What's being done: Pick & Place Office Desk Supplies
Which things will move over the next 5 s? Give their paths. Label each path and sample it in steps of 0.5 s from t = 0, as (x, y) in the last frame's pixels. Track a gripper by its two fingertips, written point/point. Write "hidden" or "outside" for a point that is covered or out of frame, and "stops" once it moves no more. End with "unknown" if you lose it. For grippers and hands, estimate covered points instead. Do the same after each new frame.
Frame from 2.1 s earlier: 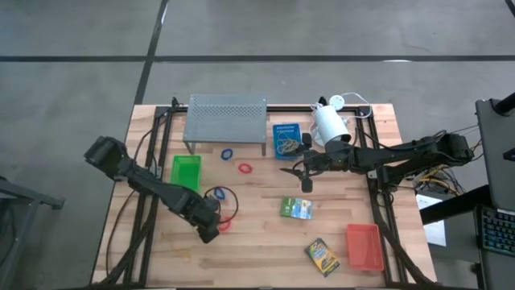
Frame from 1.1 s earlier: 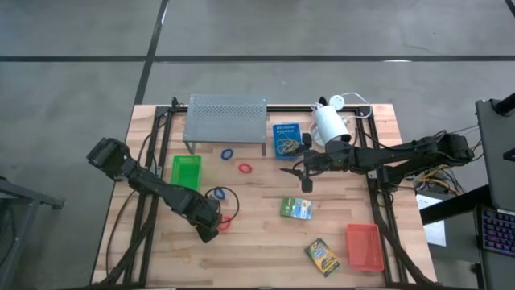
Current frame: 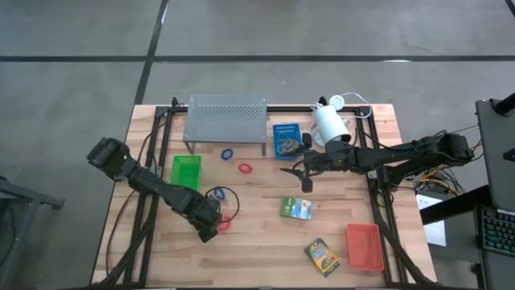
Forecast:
tan rubber band: hidden hidden hidden hidden hidden hidden (242, 169) (247, 158) (252, 146) (264, 143) (275, 140)
robot's left gripper: (202, 224)/(203, 226) (208, 229)/(208, 229) (215, 221)/(215, 221) (222, 207)/(222, 207) (225, 192)/(225, 192) (235, 182)/(235, 182) (242, 163)/(242, 163) (247, 152)/(247, 152) (251, 143)/(251, 143) (265, 137)/(265, 137) (277, 136)/(277, 136)

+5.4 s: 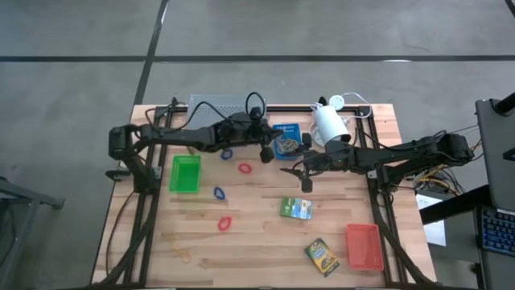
robot's left gripper: (284, 132)/(284, 132) (286, 132)/(286, 132) (286, 136)/(286, 136) (284, 139)/(284, 139) (284, 142)/(284, 142) (289, 144)/(289, 144) (290, 142)/(291, 142) (289, 143)/(289, 143) (291, 144)/(291, 144) (286, 143)/(286, 143) (282, 137)/(282, 137)

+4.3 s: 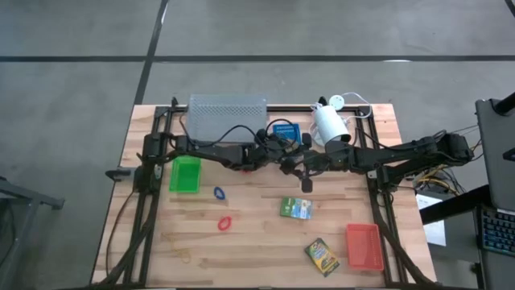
robot's left gripper: (287, 144)/(287, 144) (283, 137)/(283, 137) (282, 137)/(282, 137) (284, 140)/(284, 140) (282, 143)/(282, 143) (280, 145)/(280, 145) (285, 139)/(285, 139) (288, 136)/(288, 136) stops

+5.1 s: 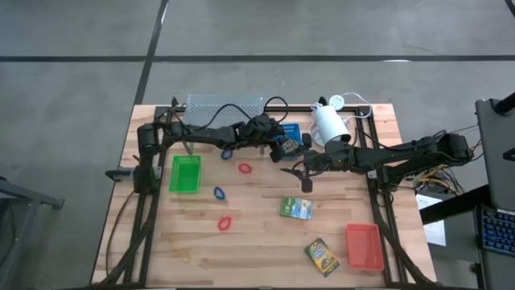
robot's left gripper: (285, 133)/(288, 139) (282, 129)/(285, 136) (268, 137)/(271, 144) (243, 153)/(246, 160) (232, 165)/(235, 172) (228, 182)/(231, 189) (222, 209)/(224, 216) (208, 235)/(208, 244) (184, 254)/(183, 262) (176, 252)/(175, 259) (178, 250)/(177, 257)

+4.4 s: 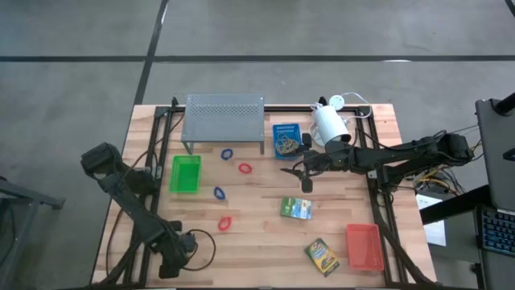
long yellow rubber band: hidden hidden hidden hidden hidden hidden hidden hidden (224, 224) (228, 220) (233, 215)
robot's left gripper: (176, 252)/(175, 259) (179, 250)/(178, 257) (181, 249)/(180, 256) (181, 251)/(180, 258) (181, 251)/(181, 256) (181, 253)/(181, 253) (185, 253)/(185, 253) (203, 240)/(203, 240) (216, 224)/(216, 224) (227, 209)/(227, 209) (232, 210)/(232, 210)

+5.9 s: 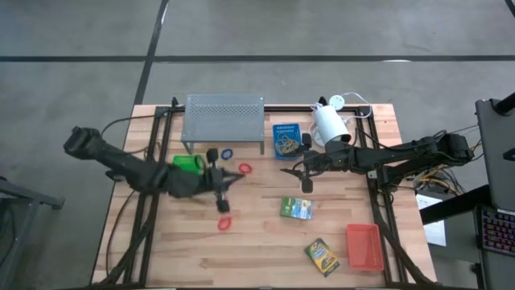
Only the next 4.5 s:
long yellow rubber band: (245, 180) (249, 162) (251, 151) (252, 152) (253, 155) stops
robot's left gripper: (246, 173)/(246, 173) (249, 146)/(249, 146) (250, 146)/(250, 146) (251, 144)/(251, 144) (253, 148)/(253, 148) stops
robot's right gripper: (280, 170)/(280, 158) (280, 169)/(280, 158) (280, 169)/(280, 157) (279, 169)/(279, 156) (277, 166)/(277, 153) (263, 168)/(263, 155) (259, 167)/(259, 154) (259, 165)/(259, 157) (259, 161)/(259, 160) (259, 160)/(259, 160)

